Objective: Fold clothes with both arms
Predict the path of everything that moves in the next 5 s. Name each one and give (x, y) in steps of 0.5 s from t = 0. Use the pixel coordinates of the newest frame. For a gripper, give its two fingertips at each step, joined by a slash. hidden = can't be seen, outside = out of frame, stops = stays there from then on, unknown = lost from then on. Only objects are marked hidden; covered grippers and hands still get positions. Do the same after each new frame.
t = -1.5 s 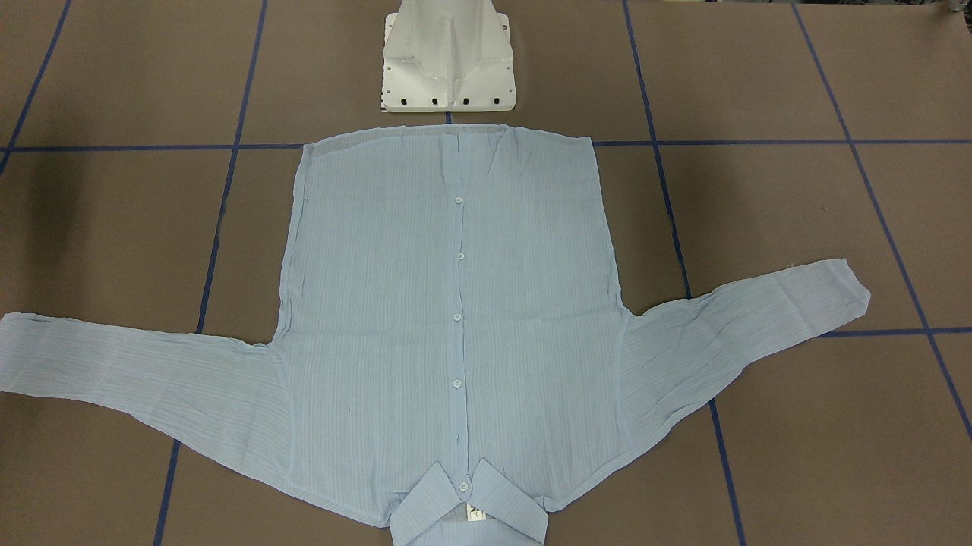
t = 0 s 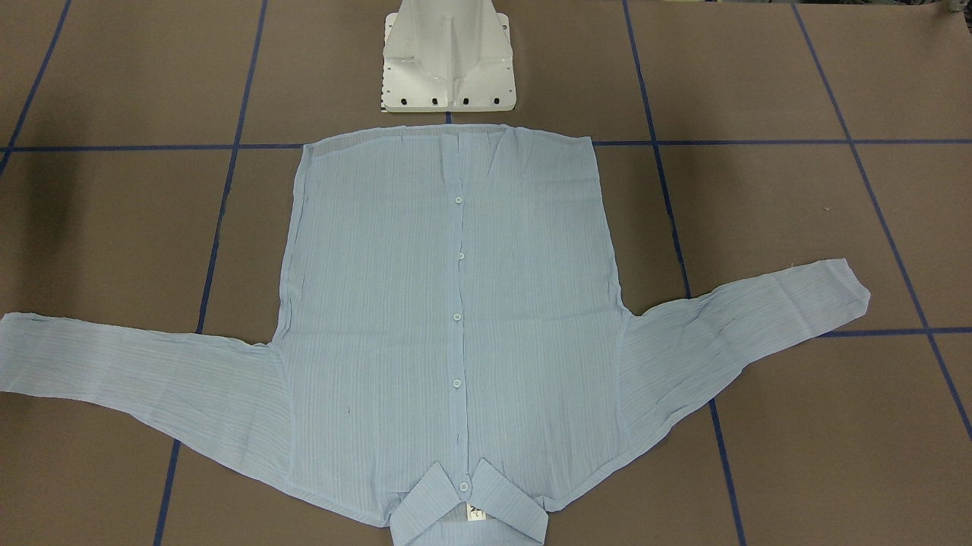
robot's right gripper: outside outside outside outside outside (4, 368)/outside (7, 368)/outside (6, 367)/outside outside outside (17, 352)/(16, 351)

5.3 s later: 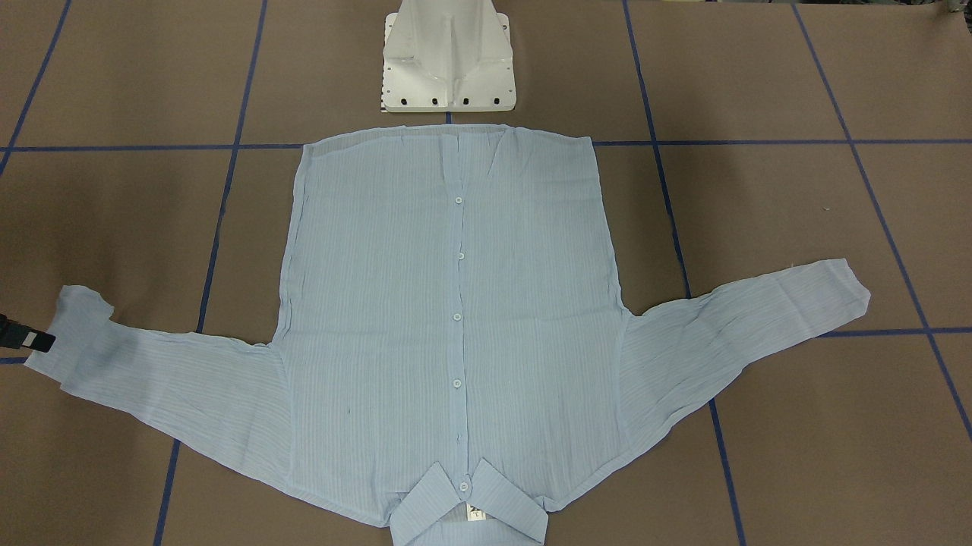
light blue button-up shirt: (447, 331) (467, 331) (481, 330) stops
robot's left gripper: outside outside outside outside outside outside (954, 231)/(904, 219) (918, 259)/(874, 252) (882, 278)/(841, 271) (870, 278)/(833, 271) (857, 274)/(824, 269)
robot's right gripper: (51, 345)/(51, 345) (254, 350)/(253, 350) (464, 349)/(464, 349) (515, 341)/(515, 341) (530, 349)/(517, 345) (538, 360)/(488, 342) (393, 372)/(348, 352) (319, 362)/(273, 347) stops

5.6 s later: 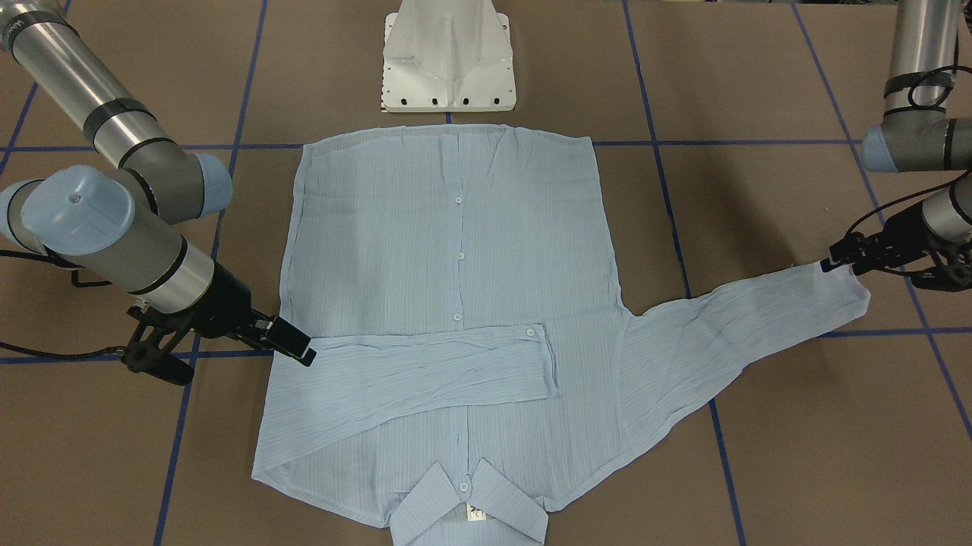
light blue button-up shirt: (488, 328) (487, 328) (486, 328) (483, 328) (471, 329) (459, 329) (451, 327) stops
robot's left gripper: (851, 272)/(822, 268) (852, 268)/(825, 265) (845, 266)/(829, 265) (822, 269)/(822, 269) (741, 309)/(741, 309) (522, 307)/(521, 307) (391, 303)/(390, 303) (353, 279)/(345, 279) (363, 250)/(308, 245) (438, 210)/(390, 199) (514, 221)/(465, 208)
robot's right gripper: (311, 360)/(266, 347) (311, 359)/(267, 346) (305, 359)/(261, 346) (295, 361)/(252, 348) (266, 370)/(224, 355) (218, 370)/(177, 357) (201, 368)/(160, 355) (197, 367)/(157, 354) (210, 362)/(170, 349) (321, 297)/(284, 284) (356, 205)/(320, 191)

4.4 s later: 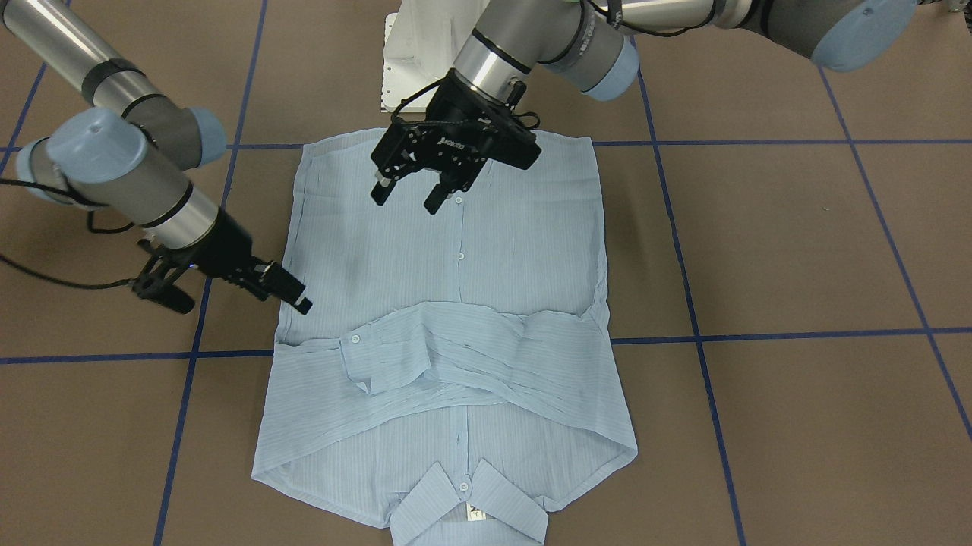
robot's left gripper: (427, 213)/(378, 203) (508, 220)/(460, 206) (542, 211)/(496, 198) (554, 202)/(509, 189) (562, 201)/(517, 189) (568, 197)/(523, 186) (569, 196)/(523, 185) (568, 195)/(523, 184) (569, 193)/(523, 182) (580, 172)/(541, 174) (593, 148)/(560, 156)
robot's right gripper: (307, 309)/(269, 297) (357, 212)/(321, 198) (340, 173)/(307, 155) (310, 160)/(281, 140) (311, 149)/(284, 130) (313, 147)/(288, 130) (322, 155)/(297, 139) (319, 162)/(298, 148) (312, 158)/(306, 154) (312, 151)/(312, 151) (310, 150)/(309, 150)

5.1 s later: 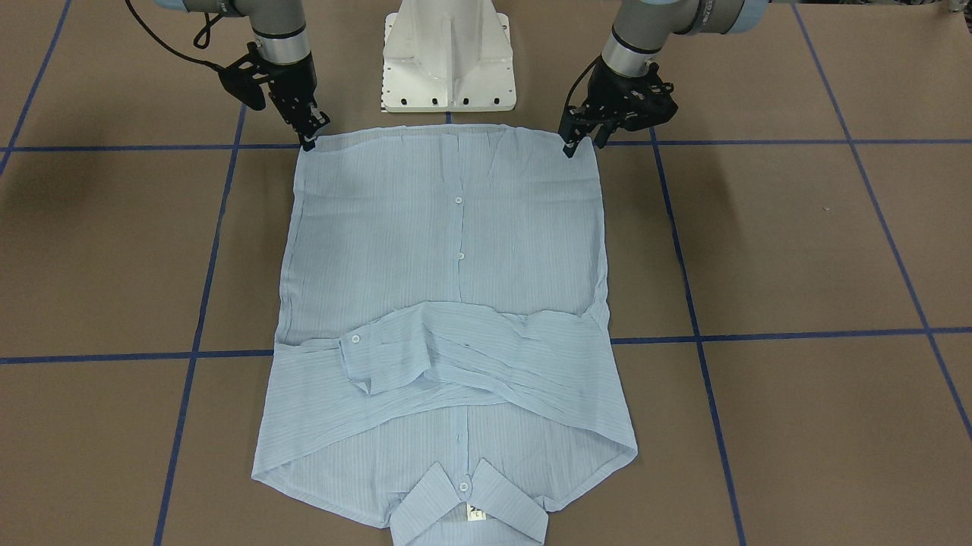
light blue button-up shirt: (448, 326) (448, 326) (448, 326) (448, 326) (448, 326) (448, 326) (448, 325) (446, 318) (444, 311) (442, 307) (444, 326)
robot's left gripper: (597, 148)/(567, 156) (602, 151)/(577, 160) (596, 140)/(571, 150) (595, 136)/(571, 146) (592, 139)/(576, 146) (589, 141)/(578, 145) (580, 139)/(580, 139) (571, 108)/(571, 108) (568, 84)/(568, 84) (565, 98)/(565, 98) (587, 142)/(586, 142)
robot's right gripper: (309, 151)/(309, 151) (310, 151)/(310, 151) (311, 152)/(311, 152) (311, 152)/(311, 152) (310, 153)/(309, 153) (308, 154)/(308, 153) (306, 154)/(305, 154) (292, 145)/(292, 145) (277, 130)/(276, 130) (272, 138)/(272, 138) (278, 181)/(277, 181)

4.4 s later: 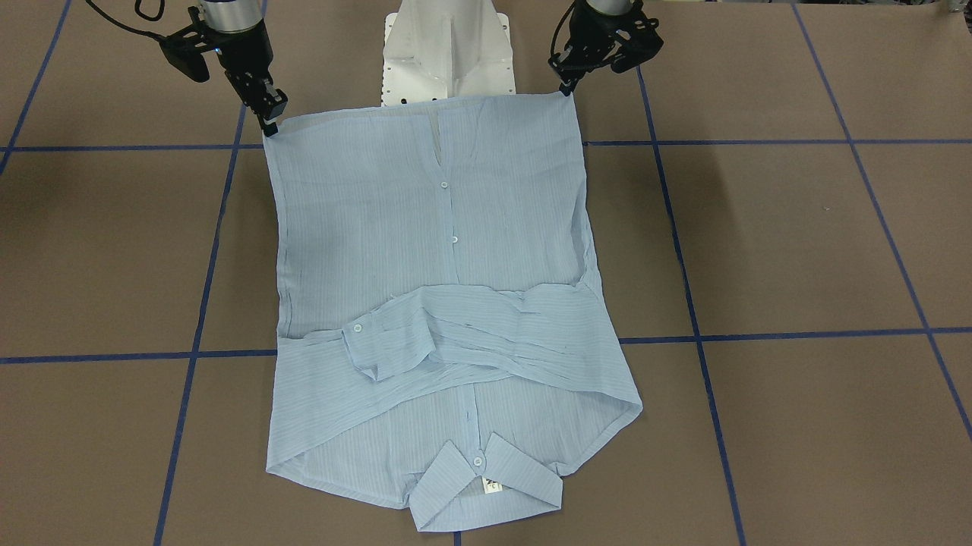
light blue button-up shirt: (442, 305) (444, 324) (446, 344) (448, 363) (450, 369) stops
robot's left gripper: (564, 94)/(564, 94) (583, 137)/(583, 137) (615, 196)/(614, 196) (623, 251)/(623, 251) (646, 313)/(645, 314) (648, 354)/(648, 354) (641, 371)/(641, 371) (644, 385)/(644, 385) (644, 386)/(642, 386) (662, 380)/(630, 388) (664, 377)/(631, 385)
robot's right gripper: (272, 136)/(272, 136) (278, 174)/(278, 174) (263, 234)/(263, 234) (252, 287)/(252, 287) (252, 329)/(252, 329) (257, 380)/(257, 380) (264, 398)/(263, 398) (261, 404)/(261, 404) (262, 404)/(262, 404) (268, 416)/(268, 416) (281, 440)/(247, 411)

